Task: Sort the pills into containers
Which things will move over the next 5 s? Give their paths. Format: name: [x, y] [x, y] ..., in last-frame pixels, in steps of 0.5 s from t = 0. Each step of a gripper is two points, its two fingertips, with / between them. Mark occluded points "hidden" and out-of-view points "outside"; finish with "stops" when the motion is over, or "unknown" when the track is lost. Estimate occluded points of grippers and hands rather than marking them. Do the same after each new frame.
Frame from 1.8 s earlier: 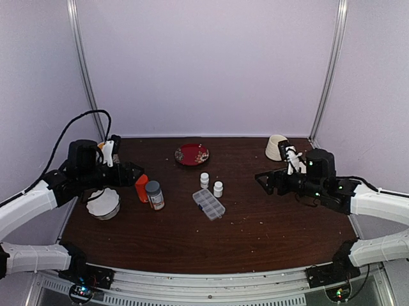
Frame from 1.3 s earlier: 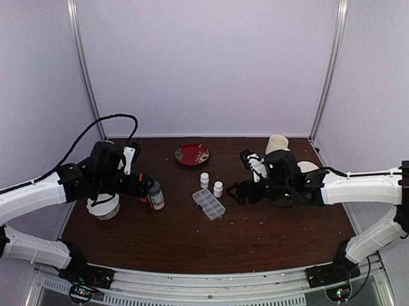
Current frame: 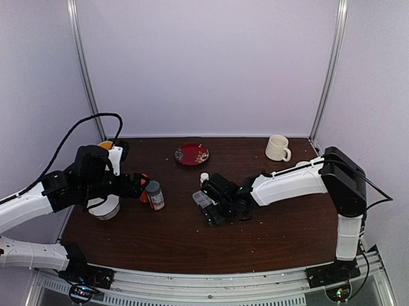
clear plastic pill organizer: [209, 204] [208, 203] [206, 196] [205, 185] [206, 184] [206, 180] [206, 179] [208, 177] [211, 174] [213, 174] [220, 184]
left gripper: [150, 181]/[149, 178] [154, 182]/[154, 179] [173, 177]/[172, 174] [197, 170]/[196, 167] [205, 173]/[204, 170] [207, 179]/[206, 176] [207, 180]/[206, 177] [207, 180]/[207, 178] [208, 179]/[207, 177] [208, 178]/[207, 176] [205, 176]/[205, 174]
right gripper: [208, 220]/[203, 208] [210, 217]/[206, 208] [208, 211]/[206, 205] [205, 203]/[205, 200] [207, 202]/[206, 199] [206, 198]/[206, 195] [206, 198]/[205, 194] [209, 197]/[208, 194] [211, 196]/[209, 192] [214, 197]/[213, 192] [222, 205]/[220, 200]

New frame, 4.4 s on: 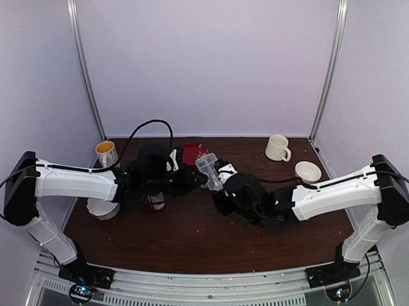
clear plastic pill organizer: [212, 173] [219, 183] [225, 200] [225, 212] [225, 213] [224, 212] [225, 203] [222, 195] [223, 188] [226, 180] [226, 177]
left gripper: [208, 178]/[208, 177] [206, 177]/[205, 175] [201, 180]/[200, 178] [199, 188]/[199, 186] [200, 191]/[200, 189] [202, 193]/[201, 191] [202, 194]/[201, 192] [206, 189]/[206, 187] [212, 184]/[212, 181] [218, 179]/[218, 176] [224, 182]/[223, 176]
right gripper: [213, 196]/[212, 191] [221, 204]/[219, 199] [227, 217]/[225, 212] [227, 227]/[225, 221] [226, 227]/[224, 220] [226, 224]/[224, 218] [226, 217]/[225, 214] [226, 213]/[225, 210] [226, 207]/[226, 204] [228, 200]/[227, 197] [228, 197]/[228, 194]

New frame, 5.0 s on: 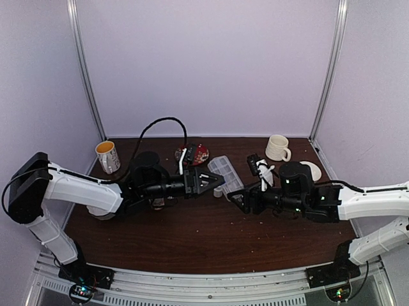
clear plastic pill organizer: [226, 177] [224, 175] [223, 184] [228, 202] [229, 209] [229, 209] [229, 209] [227, 203] [227, 197] stops
left gripper: [225, 182]/[223, 177] [223, 180]/[222, 175] [223, 187]/[222, 184] [230, 202]/[229, 199] [229, 203]/[229, 200] [221, 198]/[220, 196] [215, 201]/[215, 198] [213, 200]/[213, 197] [214, 194]/[213, 191] [217, 190]/[216, 186] [217, 189]/[216, 185]
right gripper: [228, 197]/[228, 194] [224, 196]/[224, 193] [222, 203]/[221, 200] [228, 218]/[229, 213] [228, 223]/[229, 217] [227, 222]/[228, 216] [227, 221]/[228, 215] [227, 216]/[227, 211] [227, 210]/[227, 207] stops

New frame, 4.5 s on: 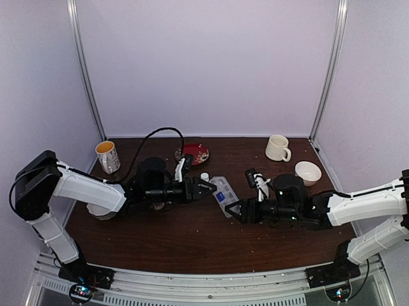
clear plastic pill organizer: [225, 196] [226, 196] [228, 196] [228, 197] [228, 198] [224, 201] [219, 205] [216, 211] [219, 211] [223, 210] [226, 205]
left gripper: [217, 189]/[216, 185] [217, 189]/[216, 185] [217, 189]/[215, 185] [217, 189]/[215, 185] [217, 189]/[216, 186] [216, 193]/[215, 190] [212, 195]/[211, 191] [210, 200]/[210, 195] [212, 200]/[211, 197] [214, 200]/[214, 198] [217, 196]/[216, 193]
right gripper: [226, 210]/[225, 207] [227, 209]/[227, 206] [229, 209]/[229, 205] [229, 210]/[228, 207] [228, 210]/[228, 207] [223, 215]/[223, 212] [215, 217]/[215, 213] [210, 218]/[210, 214] [221, 222]/[221, 217] [233, 217]/[234, 213] [237, 211]/[237, 208]

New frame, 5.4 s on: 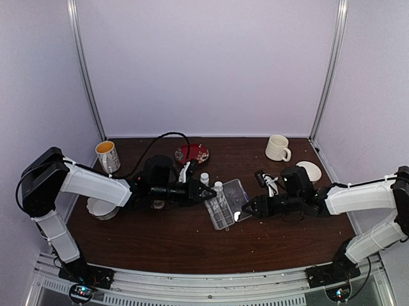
clear plastic pill organizer: [228, 205] [228, 204] [231, 204] [236, 208] [240, 212] stops
grey-capped pill bottle: [155, 195] [155, 195] [155, 195] [155, 195] [155, 195] [155, 195] [155, 195] [155, 195] [155, 195] [157, 195] [168, 201]
left gripper: [217, 195]/[216, 192] [218, 193]/[218, 190] [221, 192]/[220, 188] [218, 196]/[216, 190] [207, 197]/[200, 182] [179, 185]/[180, 170] [172, 188]/[170, 176] [164, 191]/[159, 181] [158, 193]/[152, 185] [159, 193]/[156, 185] [167, 201]/[172, 192]
right gripper: [242, 210]/[242, 207] [244, 207]/[244, 204] [248, 207]/[248, 203] [255, 209]/[254, 204] [255, 209]/[253, 203] [248, 202]/[246, 197] [246, 202]/[243, 197] [243, 201]/[241, 197] [240, 201]/[238, 197] [239, 200]/[237, 197] [231, 202]/[230, 198]

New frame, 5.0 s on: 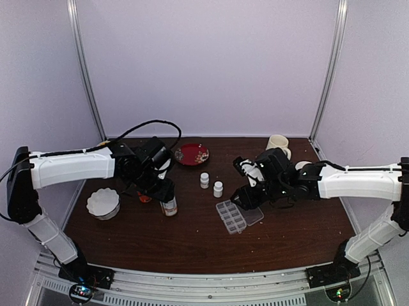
grey-capped pill bottle: [167, 201] [176, 206] [175, 206] [173, 204] [159, 201] [155, 200] [155, 200] [155, 200] hidden hidden hidden
small white pill bottle: [218, 189] [218, 189] [218, 189] [218, 189] [218, 189] [220, 187] [221, 183] [221, 186] [215, 195] [208, 192] [205, 192]
left gripper: [167, 200]/[171, 191] [176, 207]/[181, 198] [178, 208]/[183, 197] [174, 206]/[179, 197] [161, 201]/[165, 192] [159, 200]/[163, 189] [170, 205]/[171, 183] [188, 211]/[181, 180] [204, 210]/[196, 177] [205, 203]/[199, 182] [206, 201]/[201, 185]
right gripper: [231, 201]/[231, 198] [225, 202]/[224, 198] [223, 199]/[218, 188] [219, 193]/[213, 180] [218, 191]/[213, 181] [220, 188]/[216, 180] [224, 182]/[221, 176] [225, 185]/[227, 177] [219, 193]/[224, 183] [212, 191]/[218, 182] [211, 192]/[219, 180]

